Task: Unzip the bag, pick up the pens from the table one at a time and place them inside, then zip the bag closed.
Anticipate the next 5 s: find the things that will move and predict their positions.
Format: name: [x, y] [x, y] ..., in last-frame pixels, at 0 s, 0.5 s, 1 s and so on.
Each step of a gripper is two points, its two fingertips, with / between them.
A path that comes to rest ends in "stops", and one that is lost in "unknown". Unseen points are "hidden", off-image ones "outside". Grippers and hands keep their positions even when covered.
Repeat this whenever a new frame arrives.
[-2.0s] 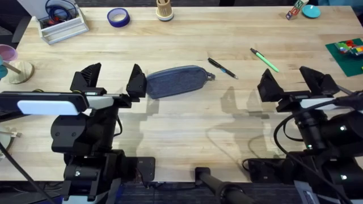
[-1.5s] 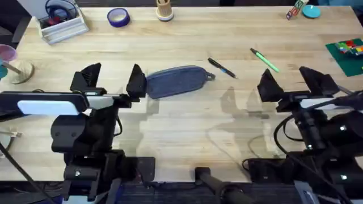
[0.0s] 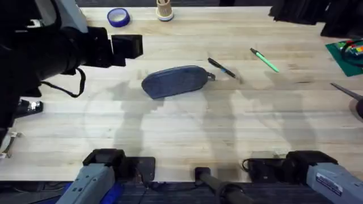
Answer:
robot's left gripper: [96, 38]/[132, 41] [96, 38]/[132, 41] [101, 39]/[136, 51] [121, 38]/[145, 66] [131, 43]/[146, 69] [135, 54]/[147, 75] [140, 61]/[147, 83] [155, 68]/[157, 90] [157, 75]/[157, 82] [157, 79]/[157, 79] [157, 79]/[157, 79]
robot's right gripper: [273, 11]/[302, 15] [262, 26]/[287, 30] [263, 26]/[287, 29] [264, 25]/[290, 29] [264, 25]/[290, 29] [264, 25]/[290, 29] [264, 25]/[290, 28] [264, 25]/[290, 28] [265, 24]/[290, 27] [264, 26]/[290, 29] [255, 29]/[277, 23]

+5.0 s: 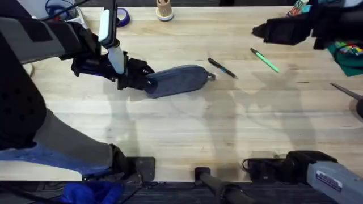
robot's right gripper: [256, 28]/[279, 22] [257, 31]/[273, 16] [252, 44]/[264, 17] [250, 52]/[258, 23] [241, 59]/[245, 36] [234, 71]/[234, 49] [231, 77]/[231, 55] [227, 79]/[226, 56] [219, 84]/[216, 62] [212, 88]/[208, 66] [211, 87]/[207, 67]

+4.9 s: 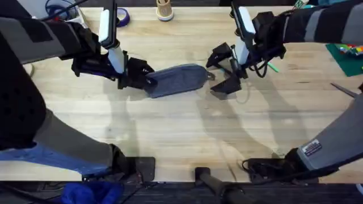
robot's right gripper: [211, 87]/[207, 67] [209, 80]/[208, 76] [209, 78]/[209, 78] [209, 78]/[209, 78] [209, 74]/[209, 74] [207, 66]/[207, 66] [200, 61]/[200, 61] [193, 59]/[193, 59] [178, 64]/[178, 64] [162, 68]/[162, 68] [158, 69]/[158, 69]

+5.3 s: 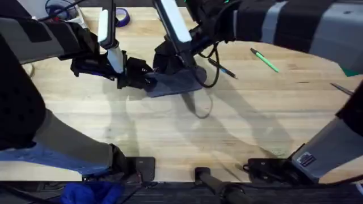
robot's left gripper: [157, 77]/[157, 77] [157, 77]/[157, 77] [157, 77]/[157, 77] [156, 75]/[157, 79] [156, 67]/[158, 89] [154, 59]/[155, 80] [152, 60]/[151, 80] [144, 49]/[149, 74] [125, 54]/[144, 75] [115, 58]/[142, 72] [114, 59]/[142, 72]
robot's right gripper: [154, 69]/[154, 69] [151, 72]/[149, 68] [157, 83]/[144, 56] [162, 79]/[151, 50] [166, 78]/[156, 49] [171, 71]/[162, 42] [175, 64]/[168, 34] [178, 59]/[173, 29] [176, 54]/[171, 23] [182, 59]/[178, 31] [184, 63]/[180, 36]

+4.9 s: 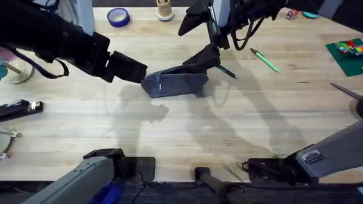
robot's right gripper: [183, 62]/[180, 35] [186, 51]/[191, 28] [186, 56]/[193, 30] [187, 45]/[187, 45] [186, 48]/[186, 48] [185, 61]/[185, 61] [183, 69]/[183, 69] [182, 75]/[182, 75] [179, 81]/[182, 70] [177, 87]/[182, 67] [178, 87]/[183, 67]

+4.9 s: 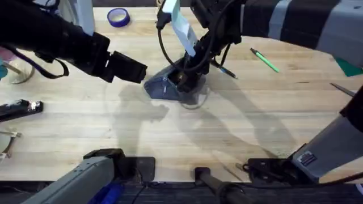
black pen: [222, 68] [222, 68] [222, 68] [222, 68] [222, 68] [222, 68] [222, 68] [223, 67] [223, 66] [223, 63] [221, 44]
robot's right gripper: [178, 86]/[183, 67] [181, 82]/[187, 62] [189, 49]/[203, 31] [216, 39]/[234, 29] [223, 37]/[244, 24] [216, 61]/[234, 48] [214, 70]/[231, 59] [217, 70]/[228, 63] [223, 66]/[223, 66] [223, 65]/[223, 65] [220, 40]/[220, 39]

